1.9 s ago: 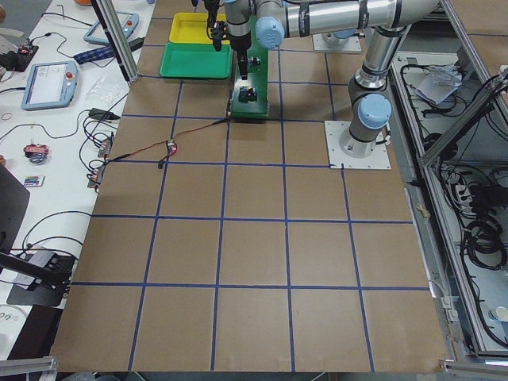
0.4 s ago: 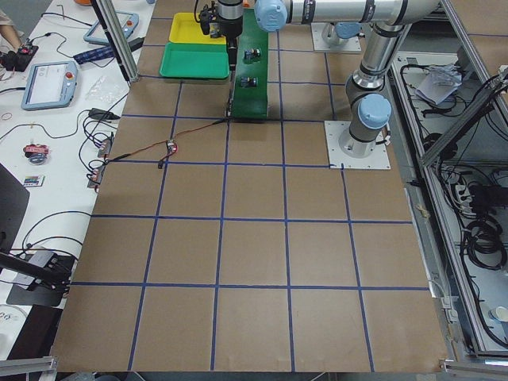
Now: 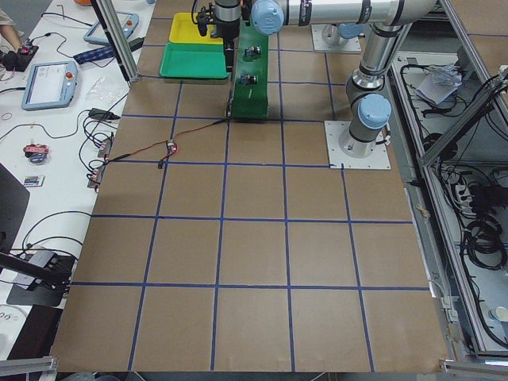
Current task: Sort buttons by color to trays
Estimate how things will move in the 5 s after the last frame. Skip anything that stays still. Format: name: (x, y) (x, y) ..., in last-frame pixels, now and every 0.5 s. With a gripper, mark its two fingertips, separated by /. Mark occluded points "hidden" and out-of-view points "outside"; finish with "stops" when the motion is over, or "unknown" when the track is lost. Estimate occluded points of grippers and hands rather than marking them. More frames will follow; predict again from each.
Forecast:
green-capped black push button: (252, 52) (252, 49) (252, 46) (251, 44) (251, 42) hidden hidden (212, 48) (211, 50) stops
green-capped black push button: (248, 79) (248, 77) (249, 74) (249, 71) (249, 68) (249, 66) (250, 62) (250, 59) (250, 57) (250, 54) (250, 51)
robot's right gripper: (248, 26)/(251, 15) (251, 35)/(254, 25) (249, 44)/(252, 33) (249, 48)/(251, 39) (245, 42)/(246, 38) (225, 31)/(226, 27) (211, 43)/(212, 39) (208, 49)/(209, 45) (206, 45)/(208, 34) (212, 30)/(216, 19) (233, 18)/(236, 6)

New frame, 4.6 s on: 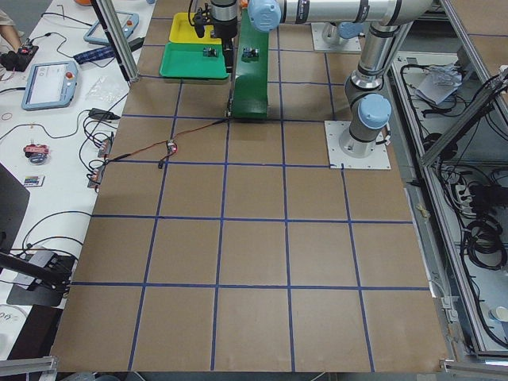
green-capped black push button: (250, 53) (250, 50) (251, 47) (251, 44) (249, 41) (247, 39) (242, 36) (223, 35) (211, 40) (206, 53) (201, 63)
robot's right gripper: (216, 26)/(220, 15) (238, 18)/(242, 7) (250, 26)/(253, 15) (249, 35)/(253, 25) (249, 43)/(253, 33) (251, 45)/(253, 41) (242, 37)/(244, 33) (221, 30)/(223, 26) (207, 44)/(209, 41) (203, 56)/(205, 52) (202, 56)/(206, 47)

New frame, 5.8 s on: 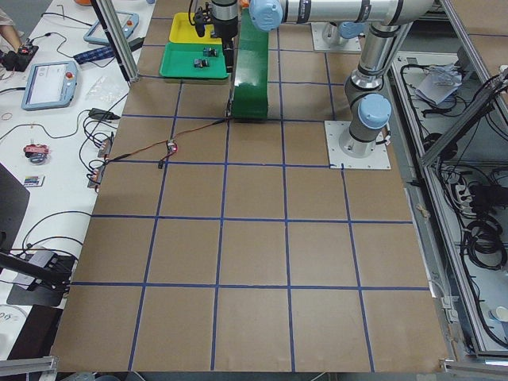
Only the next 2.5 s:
robot's right gripper: (225, 19)/(228, 8) outside outside stops

